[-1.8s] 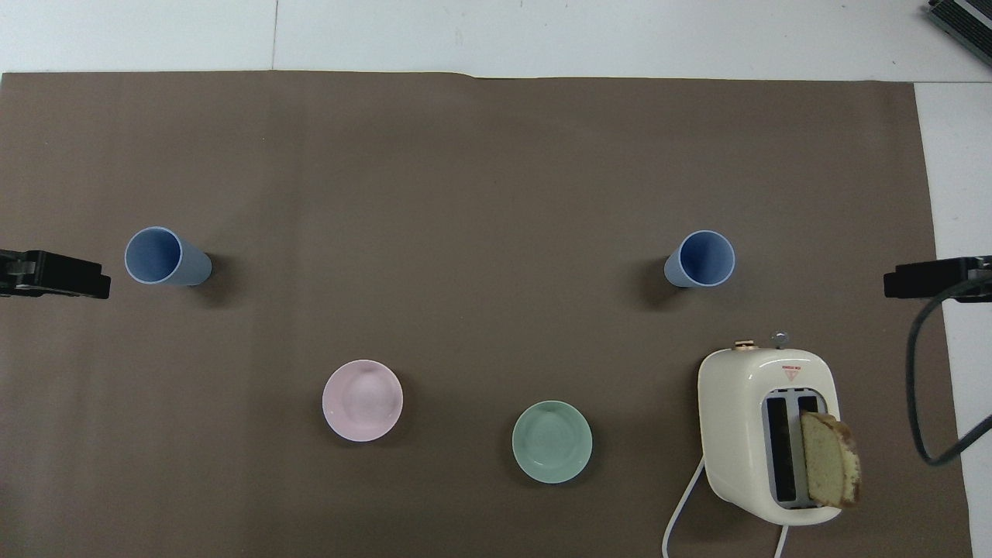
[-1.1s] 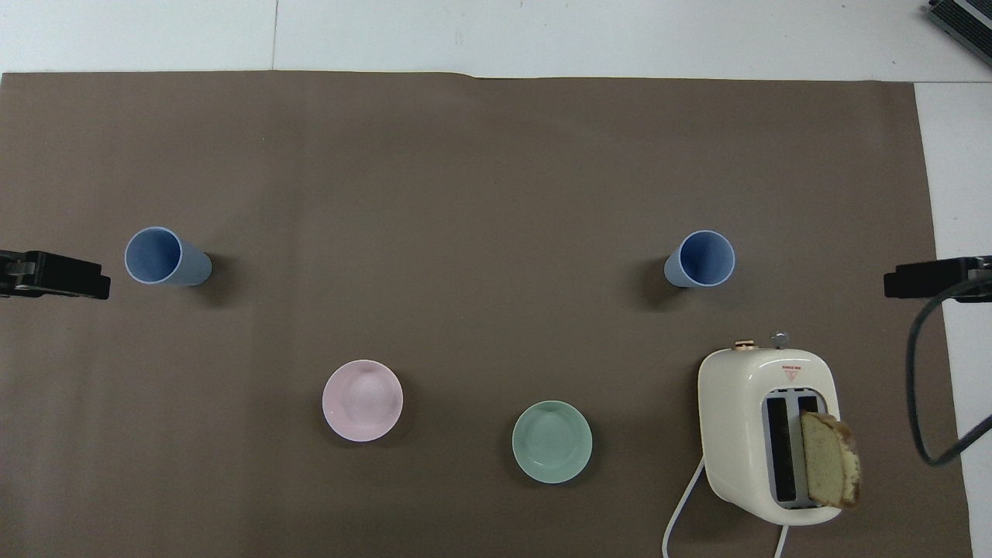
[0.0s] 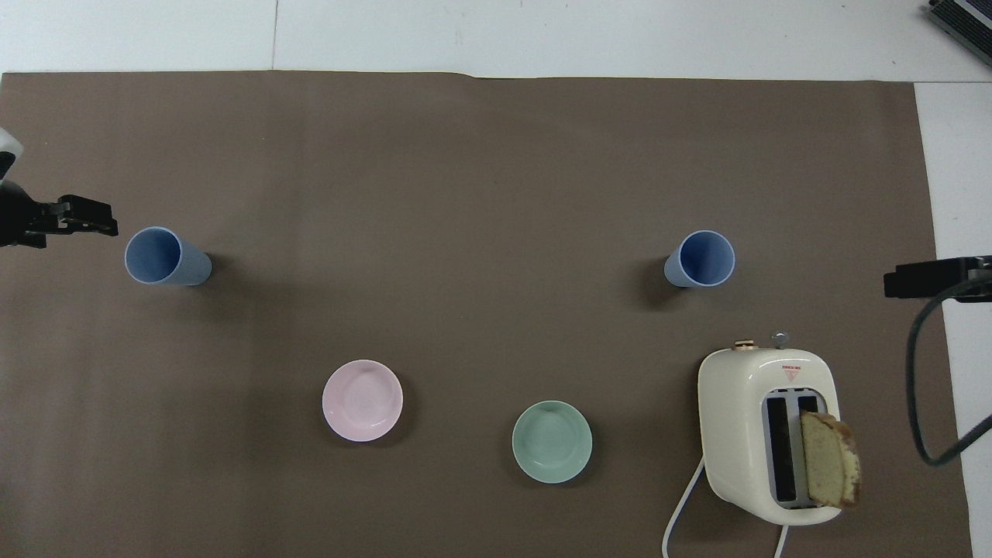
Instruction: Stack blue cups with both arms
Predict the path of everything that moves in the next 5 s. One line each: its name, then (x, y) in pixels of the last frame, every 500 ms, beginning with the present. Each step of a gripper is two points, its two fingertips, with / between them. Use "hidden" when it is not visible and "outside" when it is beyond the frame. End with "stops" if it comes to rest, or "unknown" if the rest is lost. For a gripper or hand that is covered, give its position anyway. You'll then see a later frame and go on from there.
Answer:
blue cup: (167, 257) (167, 257) (170, 256) (166, 219) (265, 196) (414, 245) (454, 272) (468, 277) stops
robot's left gripper: (108, 227)/(40, 239) (157, 251)/(98, 263) (152, 259)/(129, 264) (128, 224)/(125, 225) (237, 202)/(234, 203) (393, 253)/(391, 253) (430, 278)/(428, 278) (445, 282)/(443, 282) (453, 279)/(433, 283) (388, 234)/(326, 249) (261, 246)/(193, 250)

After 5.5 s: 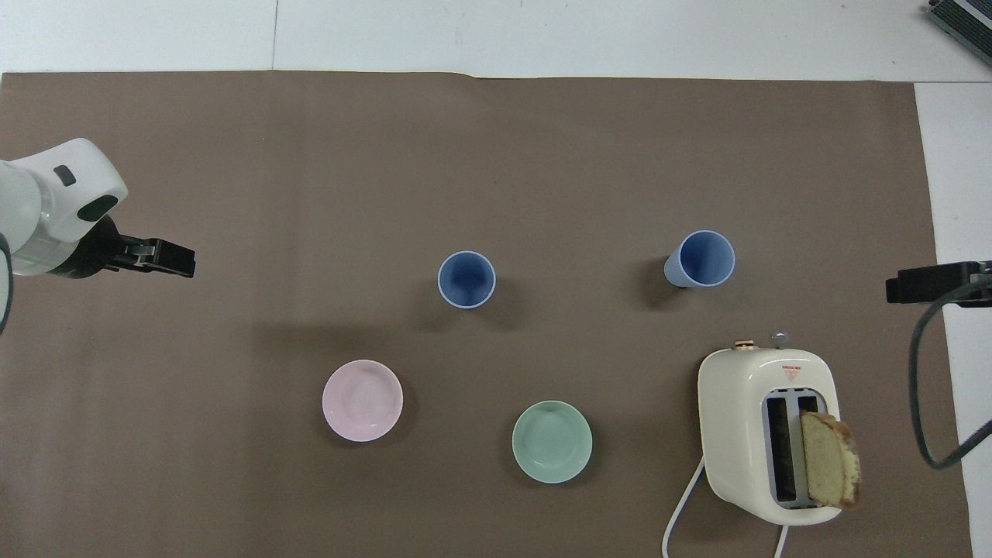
blue cup: (699, 259) (699, 259) (699, 259) (699, 259) (699, 259) (696, 259) (697, 245) (601, 256) (500, 268) (475, 265) (469, 264)
robot's left gripper: (185, 267)/(115, 262) (149, 275)/(71, 264) (104, 285)/(25, 269) (72, 286)/outside (71, 284)/outside (78, 285)/outside (79, 286)/outside (88, 286)/outside (84, 285)/outside stops
robot's right gripper: (988, 291)/(894, 291) (907, 286)/(830, 284) (818, 253)/(756, 252) (773, 251)/(715, 253) (754, 261)/(706, 263) (719, 262)/(715, 262) (722, 249)/(719, 249) (655, 254)/(652, 254) (537, 274)/(534, 273) (501, 269)/(498, 269) (499, 268)/(496, 268)

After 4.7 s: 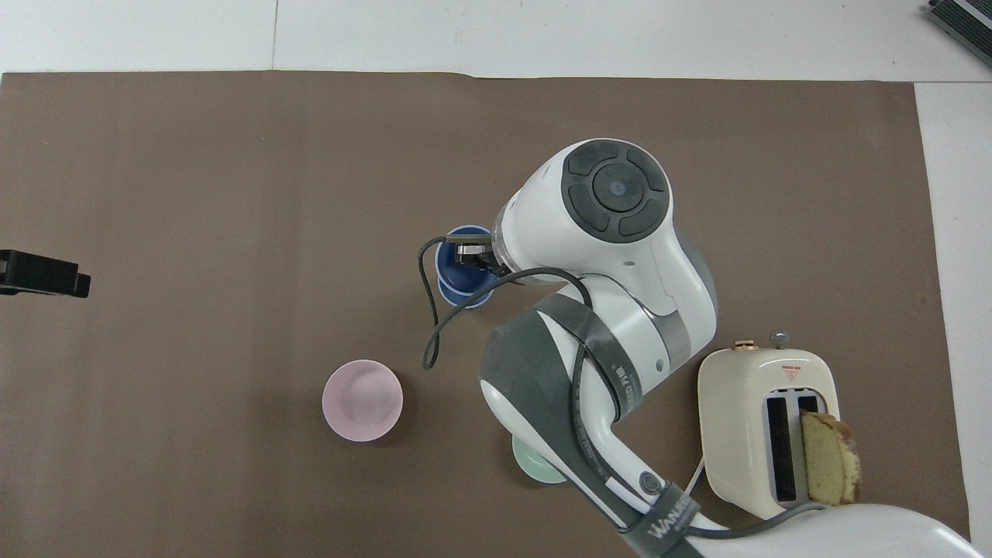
robot's right gripper: (500, 267)/(497, 267) (500, 271)/(497, 271) (501, 275)/(499, 275) (498, 275)/(495, 275) (510, 276)/(479, 274) (530, 270)/(469, 265) (603, 238)/(537, 225) (723, 225)/(647, 212) (812, 224)/(732, 220) (931, 219)/(846, 220) (934, 231)/(848, 229)

